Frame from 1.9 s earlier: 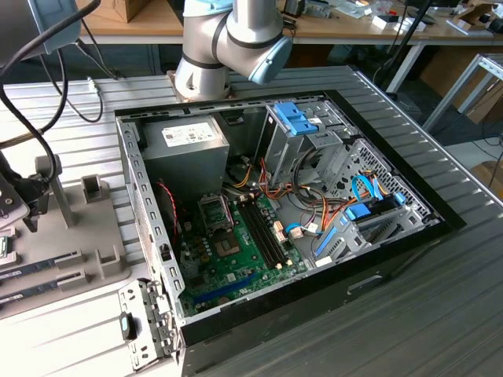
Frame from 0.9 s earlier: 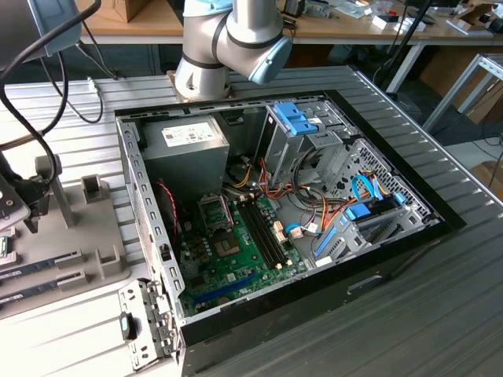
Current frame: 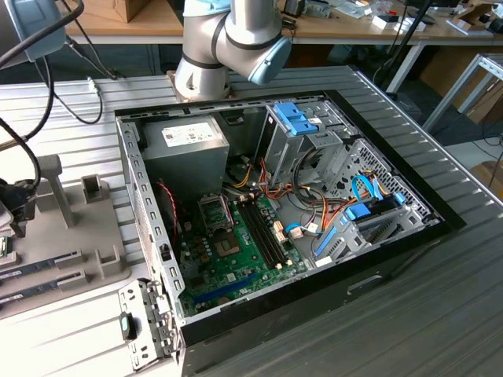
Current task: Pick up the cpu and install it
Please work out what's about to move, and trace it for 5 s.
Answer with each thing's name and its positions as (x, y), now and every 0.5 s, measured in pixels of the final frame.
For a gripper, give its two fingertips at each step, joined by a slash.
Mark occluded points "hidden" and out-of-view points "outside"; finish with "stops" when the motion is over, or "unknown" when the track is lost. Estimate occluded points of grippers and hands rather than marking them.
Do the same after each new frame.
gripper: (17, 232)/outside (11, 235)/outside (10, 237)/outside (9, 238)/outside (7, 241)/outside (8, 243)/outside (9, 245)/outside (10, 246)/outside (10, 246)/outside (9, 244)/outside (5, 242)/outside

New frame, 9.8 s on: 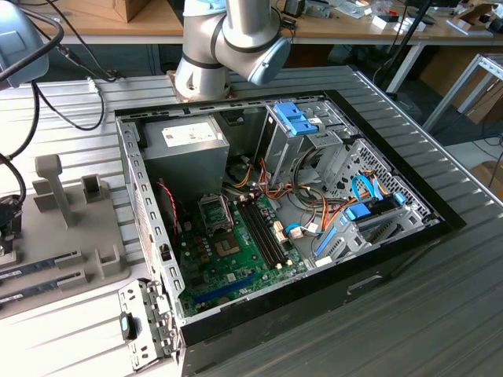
gripper: (6, 245)/outside (3, 246)/outside (4, 246)/outside (2, 245)/outside outside outside outside stops

